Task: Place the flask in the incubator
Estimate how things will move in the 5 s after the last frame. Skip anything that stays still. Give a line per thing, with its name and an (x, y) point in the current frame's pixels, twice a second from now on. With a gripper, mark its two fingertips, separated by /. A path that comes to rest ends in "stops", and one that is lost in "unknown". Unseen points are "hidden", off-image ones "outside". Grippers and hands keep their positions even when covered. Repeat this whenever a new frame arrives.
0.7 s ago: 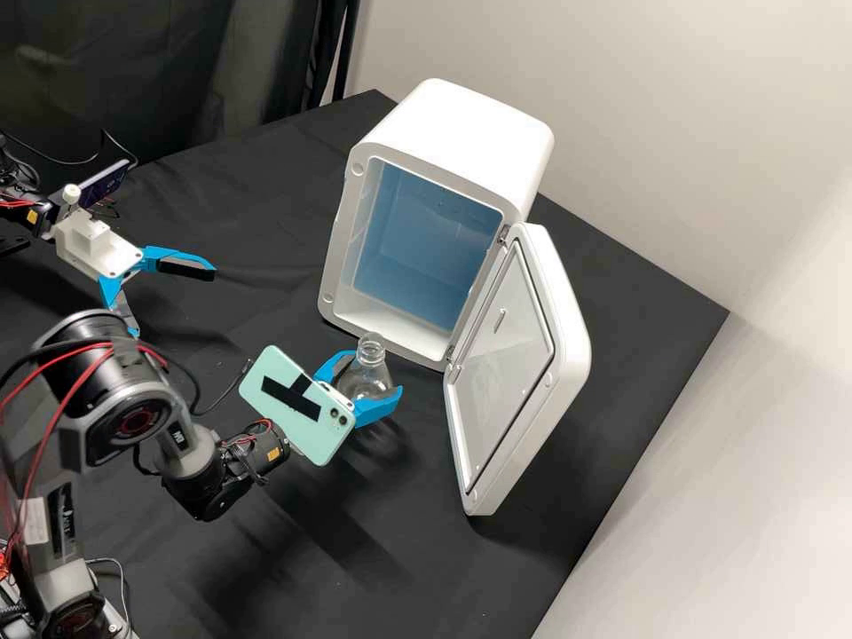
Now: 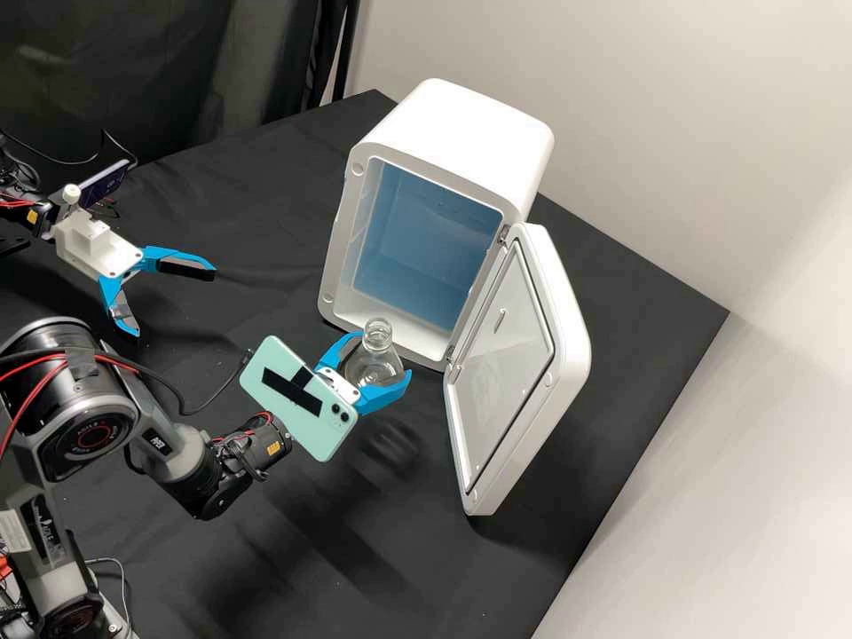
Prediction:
clear glass flask: (373, 361) (374, 347) (388, 322) (411, 290) (415, 272) (430, 254) (431, 253) (432, 251) (431, 254) (425, 262) (420, 271)
left gripper: (216, 273)/(137, 334) (216, 273)/(137, 334) (215, 276)/(135, 337) (214, 281)/(131, 342) (213, 286)/(128, 347) (212, 286)/(129, 351) (211, 287)/(132, 353) (211, 287)/(134, 355) stops
right gripper: (362, 334)/(410, 371) (363, 320)/(410, 356) (378, 296)/(424, 331) (403, 265)/(447, 298) (406, 252)/(446, 283) (422, 237)/(460, 265) (424, 236)/(462, 264) (425, 235)/(463, 263) (424, 237)/(461, 265) (417, 246)/(454, 273) (410, 254)/(448, 281)

